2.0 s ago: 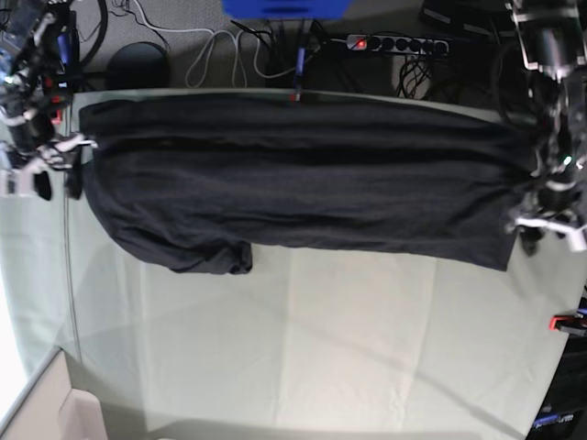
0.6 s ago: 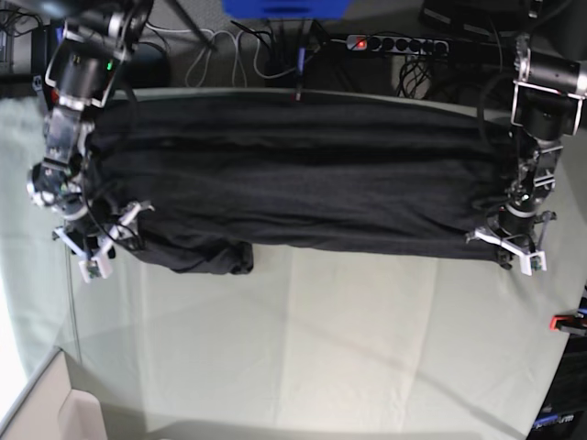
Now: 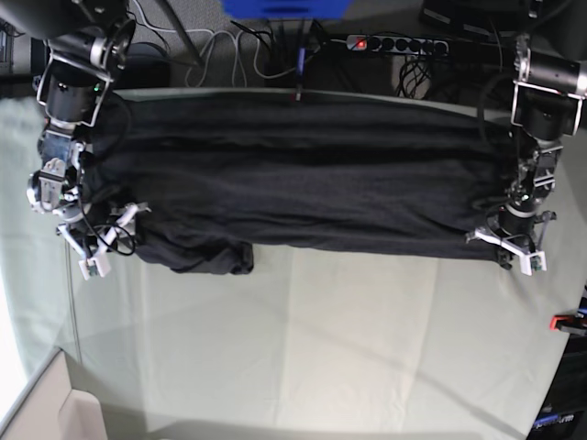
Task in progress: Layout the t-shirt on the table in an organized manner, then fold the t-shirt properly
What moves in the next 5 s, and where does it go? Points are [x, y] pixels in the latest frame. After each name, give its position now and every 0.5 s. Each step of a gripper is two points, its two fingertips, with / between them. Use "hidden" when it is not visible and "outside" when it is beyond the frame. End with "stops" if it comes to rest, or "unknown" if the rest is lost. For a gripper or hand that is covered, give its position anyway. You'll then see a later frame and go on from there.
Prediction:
black t-shirt: [298, 178] [297, 182] [300, 201] [307, 222] [306, 215] [299, 183] [295, 172] stops
robot's left gripper: [504, 253]/[502, 254] [504, 259]/[502, 259] [508, 323]/[506, 323] [513, 364]/[511, 364] [518, 341]/[516, 342] [538, 265]/[536, 266] [529, 209]/[527, 209] [529, 198]/[527, 199] [532, 185]/[523, 188] stops
robot's right gripper: [141, 236]/[117, 241] [116, 261]/[115, 261] [102, 325]/[100, 325] [99, 344]/[97, 345] [87, 292]/[85, 293] [89, 223]/[87, 223] [102, 174]/[100, 174] [104, 155]/[102, 155] [105, 149]/[103, 150] [83, 154]/[57, 156] [116, 244]/[89, 247]

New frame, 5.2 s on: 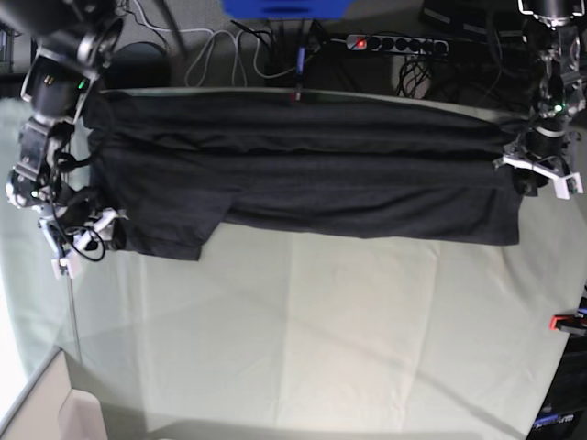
robot's left gripper: [536, 186]/[520, 191] [538, 196]/[522, 202] [544, 234]/[513, 242] [458, 209]/[426, 196] [567, 200]/[538, 212] [561, 199]/[527, 207] [554, 195]/[515, 208] [549, 182]/[513, 196] [562, 164]/[531, 184] [532, 156]/[499, 171] [530, 168]/[496, 183]
robot's right gripper: [121, 243]/[97, 244] [131, 238]/[129, 238] [124, 241]/[122, 242] [128, 186]/[125, 186] [140, 158]/[138, 158] [149, 135]/[147, 136] [161, 124]/[136, 130] [153, 123]/[125, 127] stops

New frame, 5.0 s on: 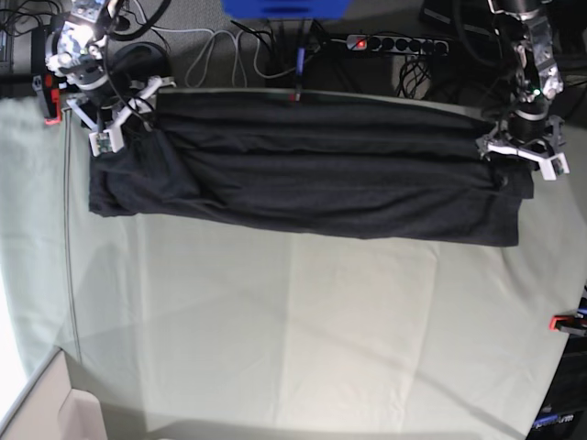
black t-shirt: [305, 165] [305, 165] [305, 166] [264, 163] [245, 161] stops
robot's left gripper: [530, 168]/[496, 183] [520, 173]/[510, 176] [512, 209]/[508, 210] [344, 196]/[340, 194] [250, 170]/[246, 166] [256, 174]/[230, 150] [295, 200]/[263, 178] [311, 182]/[285, 167] [323, 184]/[322, 184] [241, 194]/[241, 194] [212, 234]/[212, 234]
robot's right gripper: [152, 123]/[125, 128] [151, 125]/[124, 129] [150, 125]/[123, 130] [127, 136]/[100, 138] [121, 138]/[94, 139] [101, 145]/[67, 141] [95, 146]/[62, 142] [95, 148]/[62, 144] [93, 146]/[60, 142] stops

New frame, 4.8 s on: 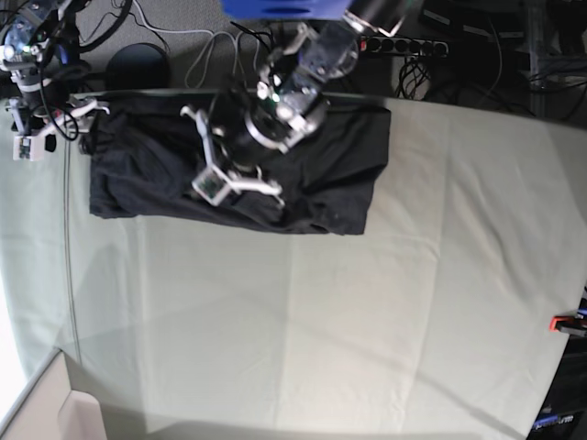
black t-shirt: [241, 162] [241, 162] [240, 163] [238, 165] [238, 165] [238, 165] [238, 165] [241, 165] [247, 166] [279, 170] [299, 170]
robot's left gripper: [201, 190]/[200, 190] [265, 195]/[264, 195] [253, 187]/[253, 187] [213, 196]/[213, 196] [232, 245]/[232, 245] [403, 246]/[373, 242] [410, 245]/[378, 241] [461, 238]/[431, 240] [469, 213]/[440, 215] [547, 183]/[519, 190] [573, 157]/[547, 167]
robot's right gripper: [89, 147]/[56, 144] [90, 146]/[56, 143] [90, 147]/[56, 143] [86, 149]/[53, 145] [85, 155]/[52, 151] [95, 160]/[65, 155] [116, 158]/[87, 152] [140, 157]/[132, 157] [132, 178]/[126, 178] [239, 180]/[232, 183] [314, 178]/[309, 183]

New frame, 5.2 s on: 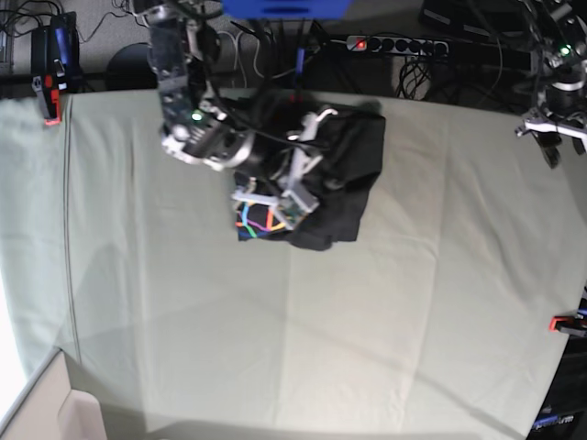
robot's left gripper: [576, 152]/[552, 163] [563, 156]/[539, 167] [537, 162]/[511, 172] [533, 166]/[507, 178] [506, 184]/[479, 193] [398, 216]/[343, 213] [378, 222]/[326, 220] [345, 235]/[329, 235] [341, 260]/[339, 260] [351, 263]/[334, 265] [381, 203]/[347, 204]
robot's right gripper: [334, 180]/[322, 191] [330, 182]/[290, 214] [301, 195]/[264, 225] [281, 199]/[247, 223] [233, 215]/[197, 232] [232, 220]/[191, 244] [207, 208]/[166, 230] [198, 198]/[158, 218] [187, 194]/[146, 214] [186, 193]/[144, 213] [184, 182]/[141, 205]

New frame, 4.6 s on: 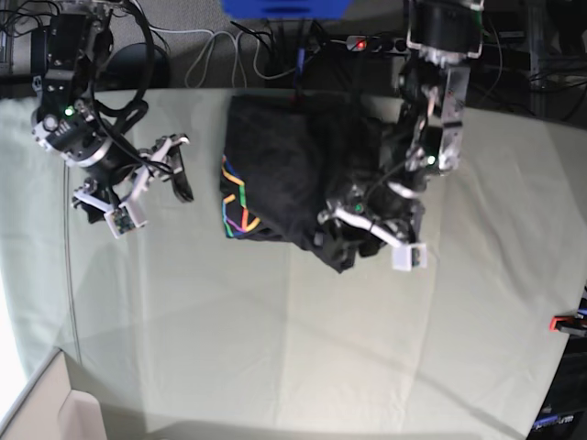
robot's left gripper: [360, 253]/[332, 257] [376, 162]/[342, 163] [364, 142]/[332, 144] [340, 147]/[339, 147] [356, 160]/[355, 160] [386, 148]/[385, 148] [390, 136]/[385, 137] [409, 145]/[391, 145] [408, 182]/[366, 182] [385, 194]/[343, 197] [361, 188]/[332, 189]
robot's right gripper: [185, 198]/[143, 218] [185, 170]/[143, 192] stops

